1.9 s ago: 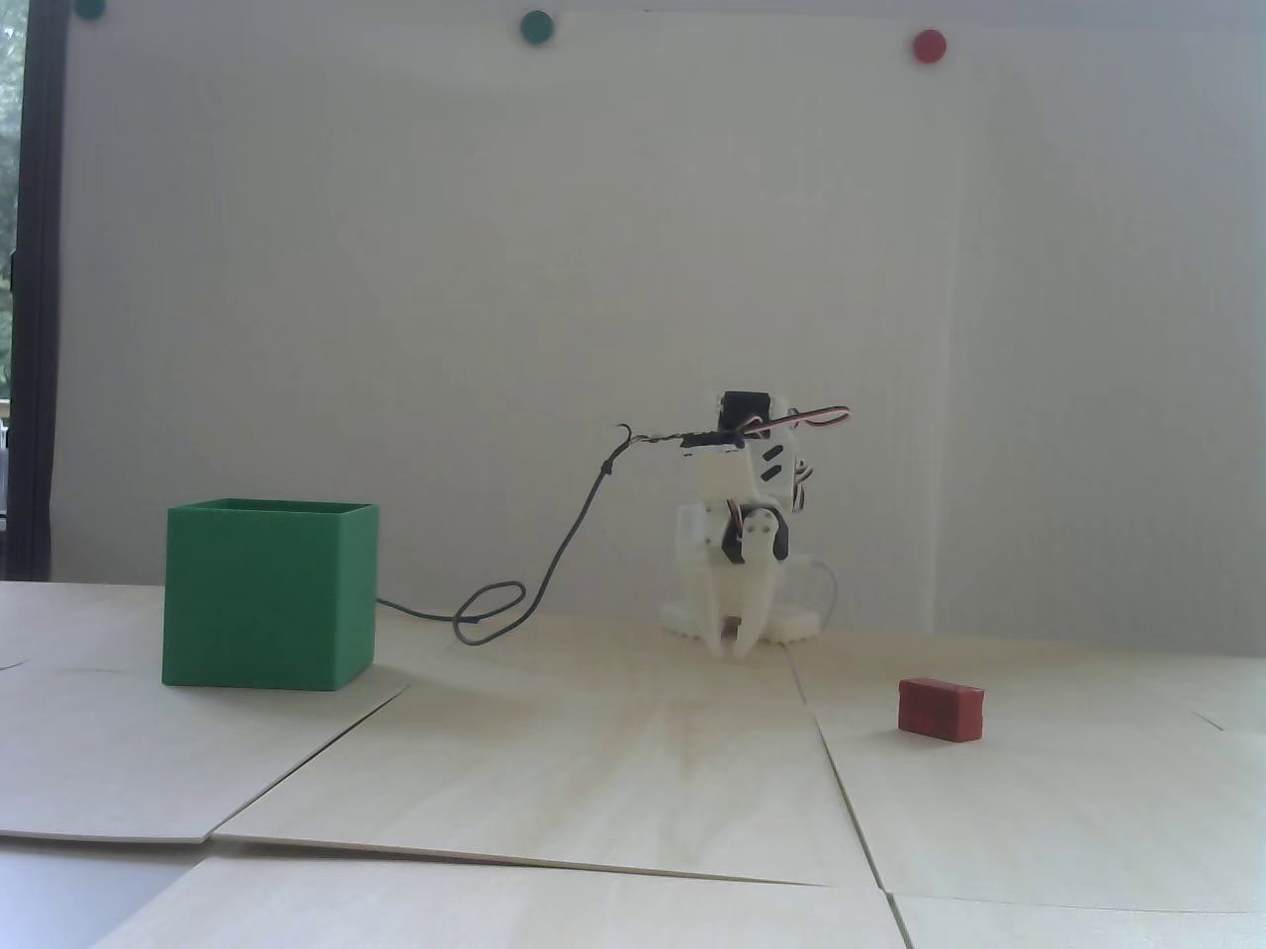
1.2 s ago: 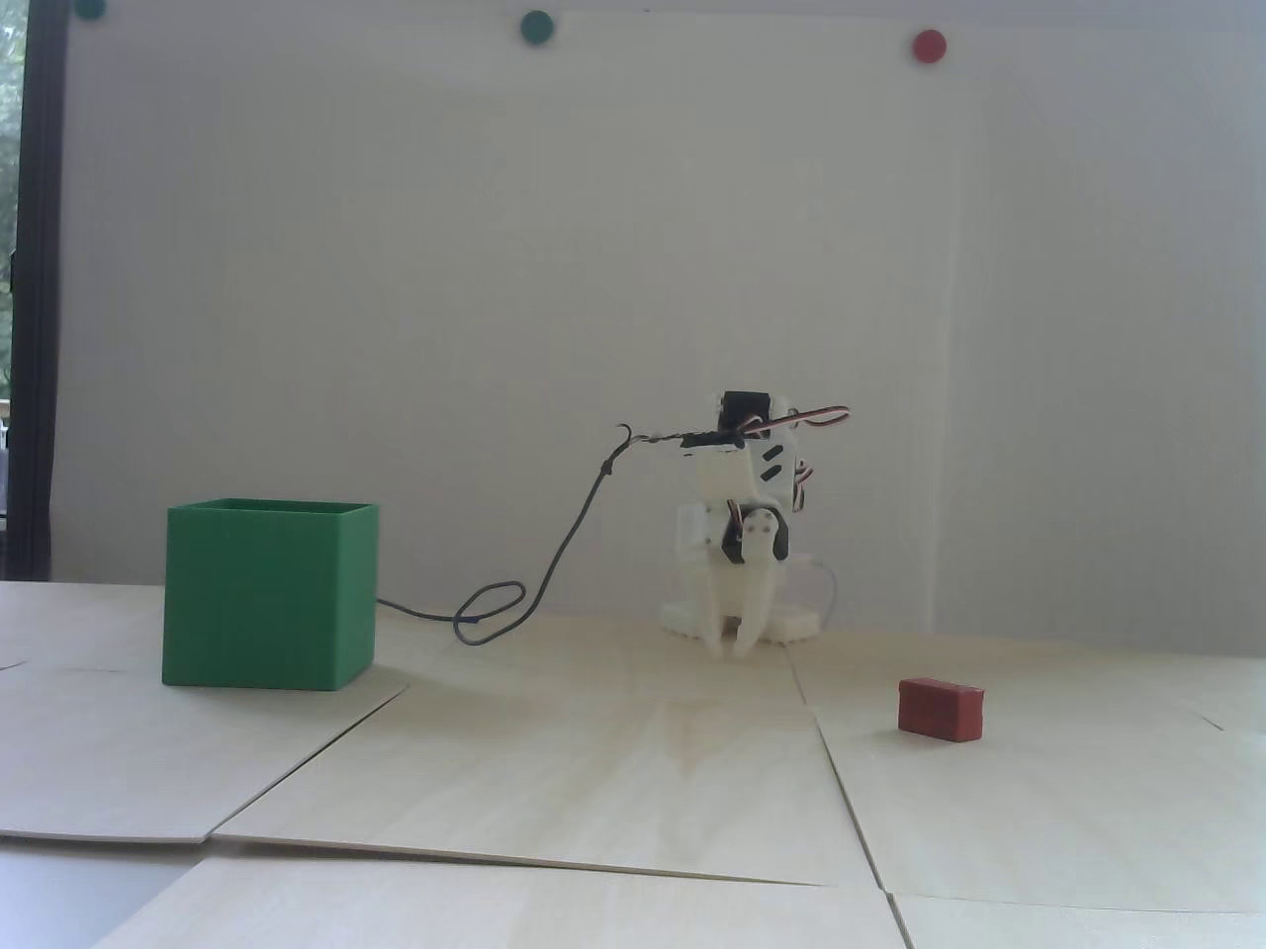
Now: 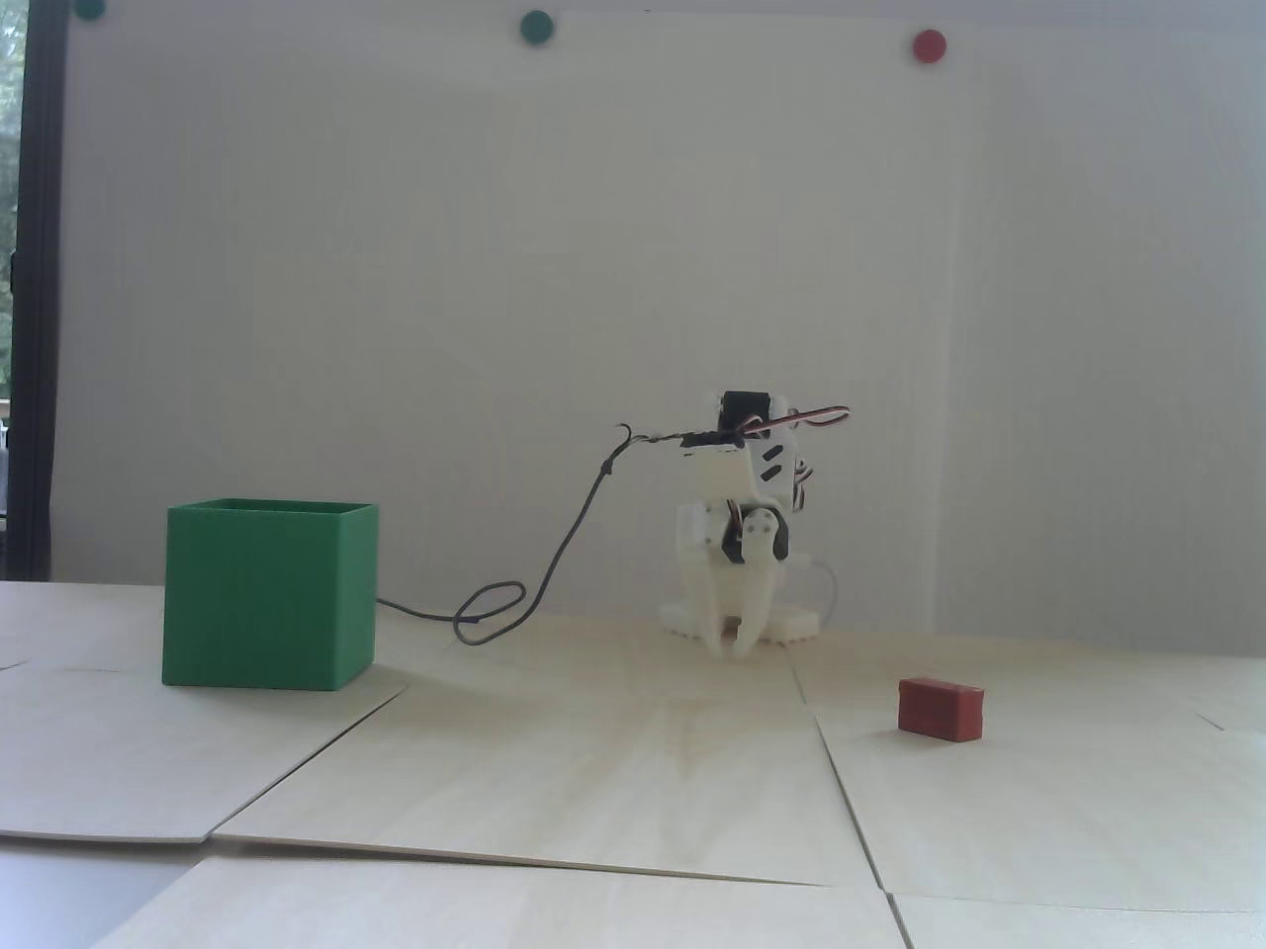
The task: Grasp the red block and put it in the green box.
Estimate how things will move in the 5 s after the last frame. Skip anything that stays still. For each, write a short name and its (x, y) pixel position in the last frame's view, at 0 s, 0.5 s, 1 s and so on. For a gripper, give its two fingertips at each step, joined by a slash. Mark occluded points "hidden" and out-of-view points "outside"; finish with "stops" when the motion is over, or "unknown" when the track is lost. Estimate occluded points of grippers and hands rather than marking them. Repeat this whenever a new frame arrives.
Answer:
gripper: (721, 649)/(722, 649) (724, 649)/(725, 649) (743, 649)/(745, 649) (784, 532)/(813, 529) (822, 536)/(856, 534) (833, 582)/(869, 583) (836, 592)/(871, 593) (849, 619)/(886, 621) (883, 641)/(918, 643) (882, 640)/(915, 642) (852, 658)/(887, 659)

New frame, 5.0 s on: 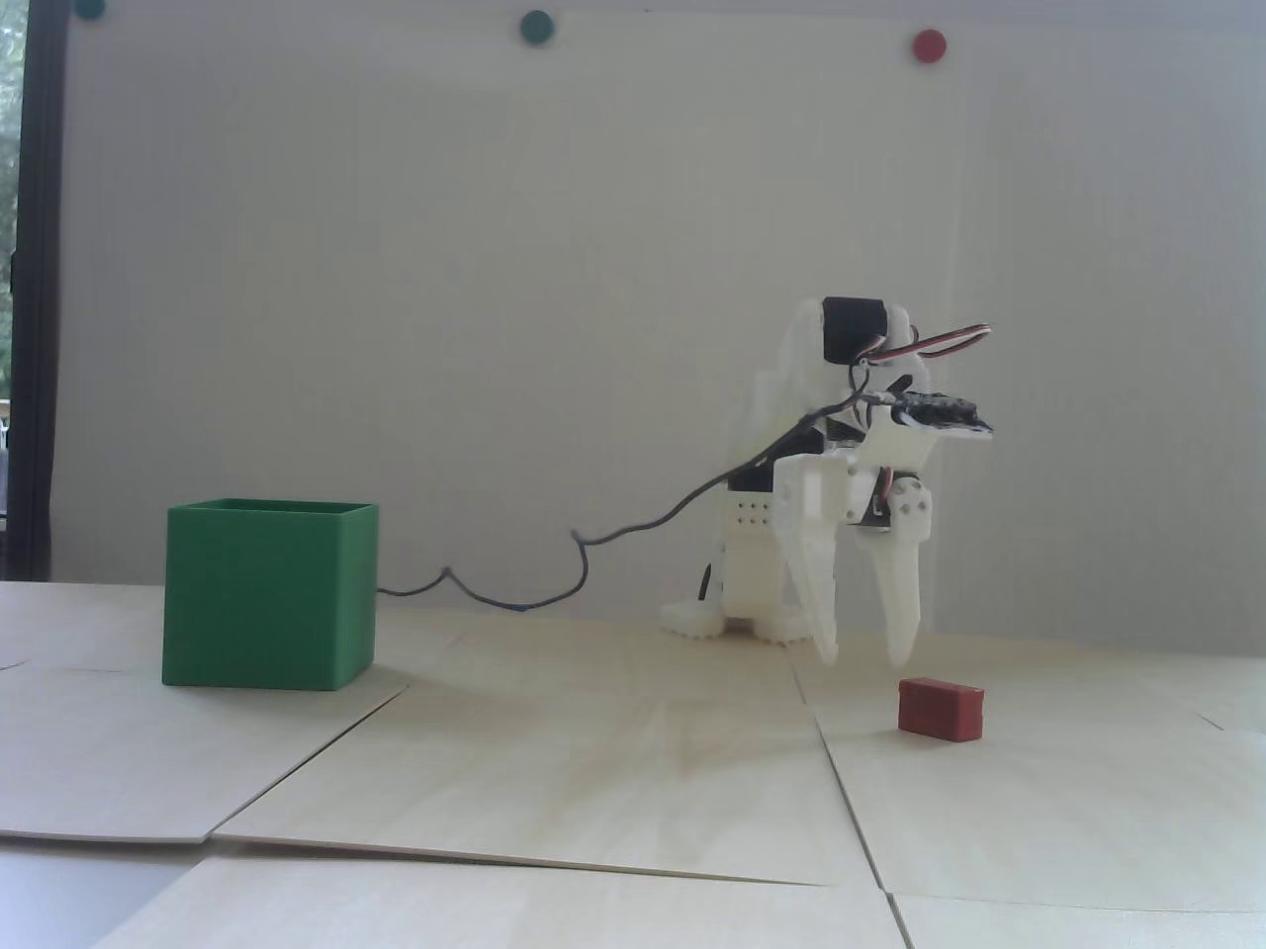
gripper: (852, 658)/(887, 659) (899, 660)/(931, 661) (899, 659)/(931, 661) (899, 659)/(931, 661) (860, 658)/(892, 660) (904, 660)/(935, 661) (905, 660)/(937, 661) (941, 661)/(971, 661) (946, 660)/(976, 661) (947, 680)/(977, 680) (950, 672)/(980, 673)

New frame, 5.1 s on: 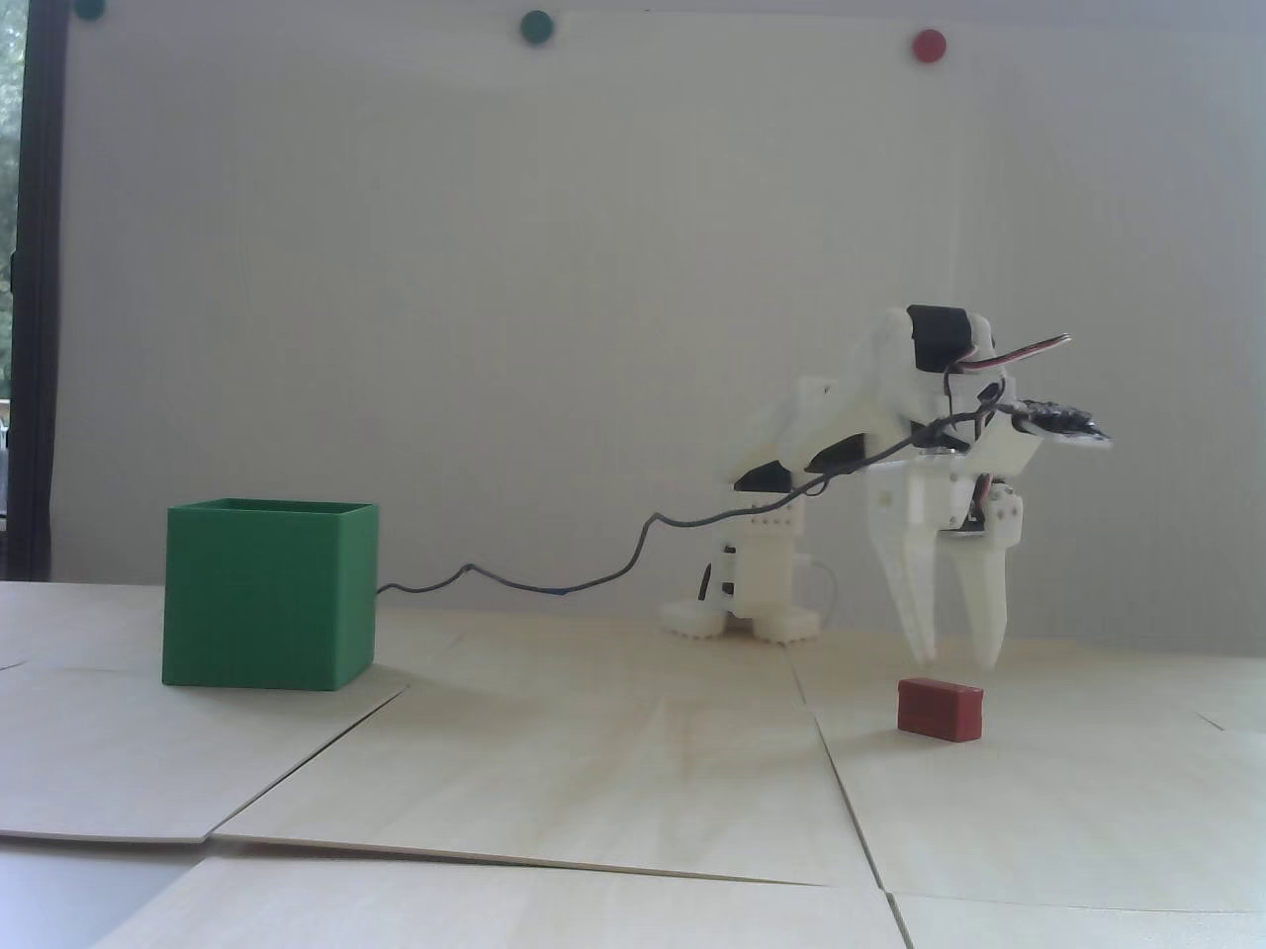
gripper: (952, 659)/(982, 660) (907, 645)/(942, 647) (905, 646)/(938, 647) (915, 648)/(948, 649) (936, 650)/(968, 651) (912, 651)/(960, 652) (889, 650)/(939, 652) (888, 650)/(938, 652) (880, 687)/(930, 689) (899, 688)/(945, 689) (899, 688)/(944, 689)

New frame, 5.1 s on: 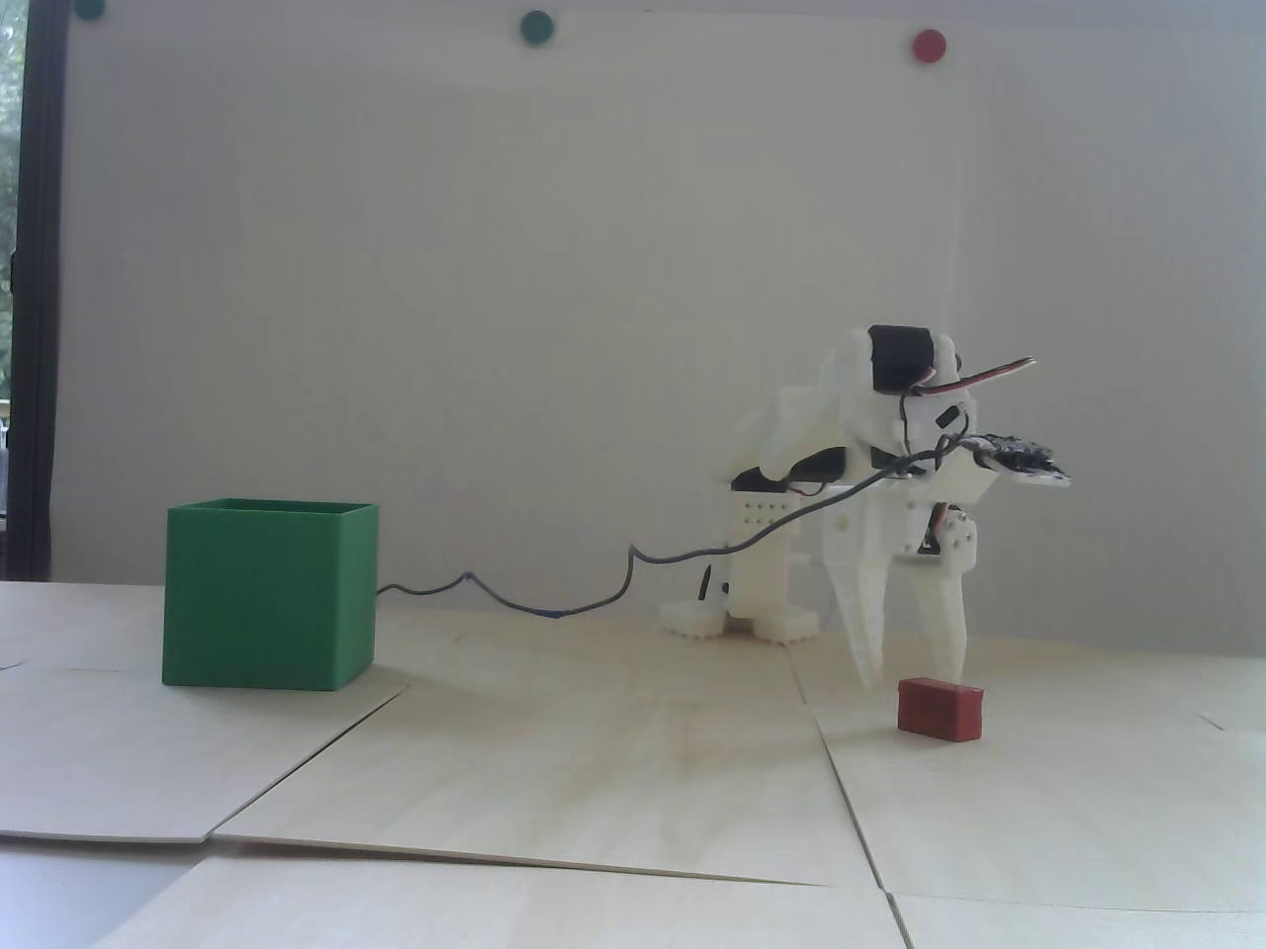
red block: (940, 710) (940, 710) (940, 710) (946, 710) (958, 711) (965, 712) (965, 712) (965, 712) (967, 711) (967, 712) (956, 711)
gripper: (894, 688)/(939, 689) (869, 687)/(916, 688) (899, 688)/(944, 689) (920, 710)/(962, 710) (939, 710)/(980, 709) (939, 710)/(992, 709) (939, 710)/(994, 709) (939, 710)/(994, 709) (937, 718)/(991, 717) (952, 634)/(1009, 637) (951, 634)/(1007, 637)

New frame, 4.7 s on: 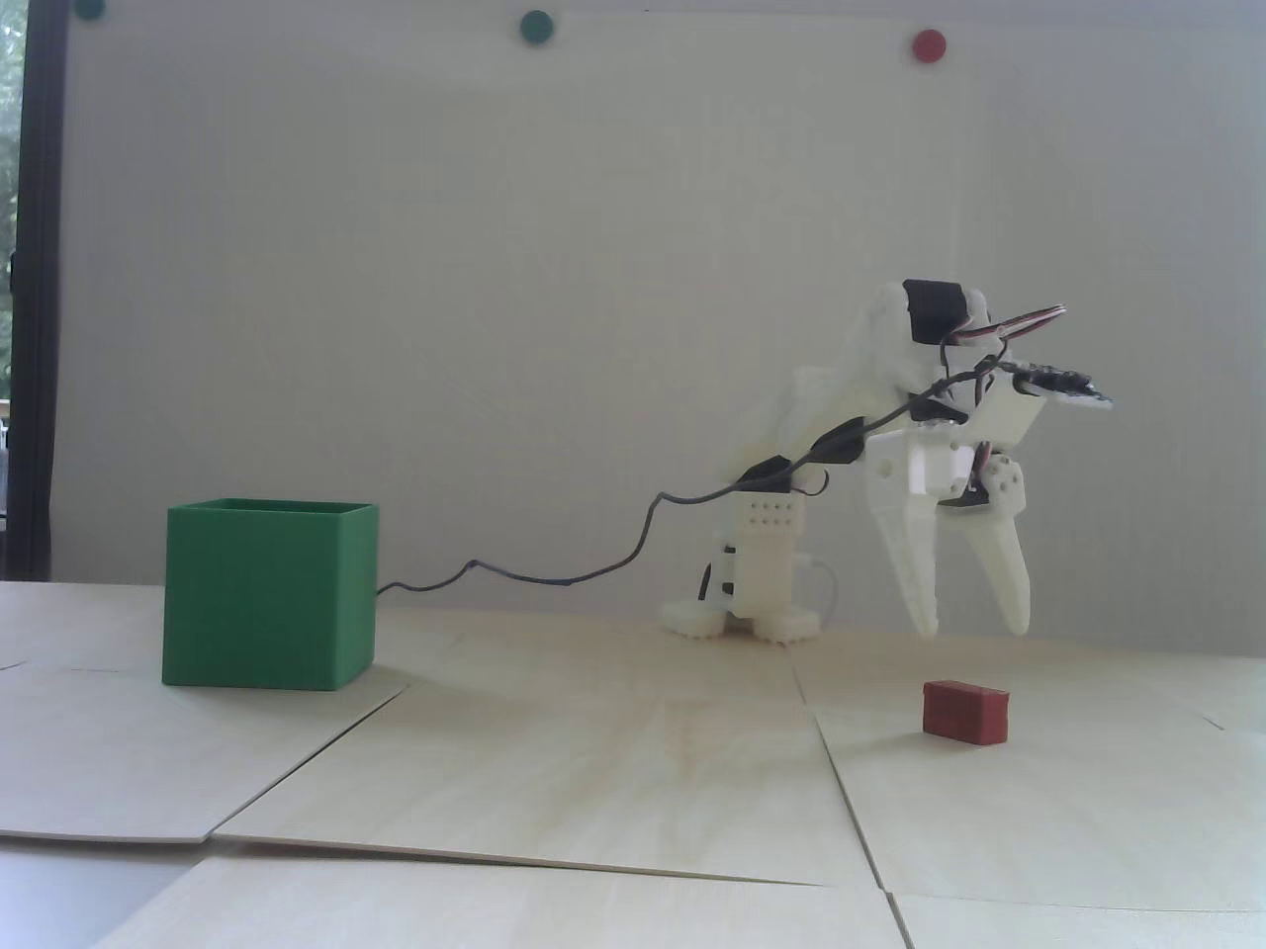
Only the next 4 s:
red block: (965, 714) (950, 709) (938, 703) (936, 702) (937, 702) (938, 702) (938, 702) (824, 474) (512, 368)
gripper: (951, 634)/(1007, 637) (949, 639)/(1005, 642) (946, 647)/(1002, 649) (935, 647)/(991, 650) (936, 647)/(988, 650) (919, 726)/(970, 723) (916, 728)/(927, 728) (838, 498)/(853, 500) (402, 352)/(411, 354)

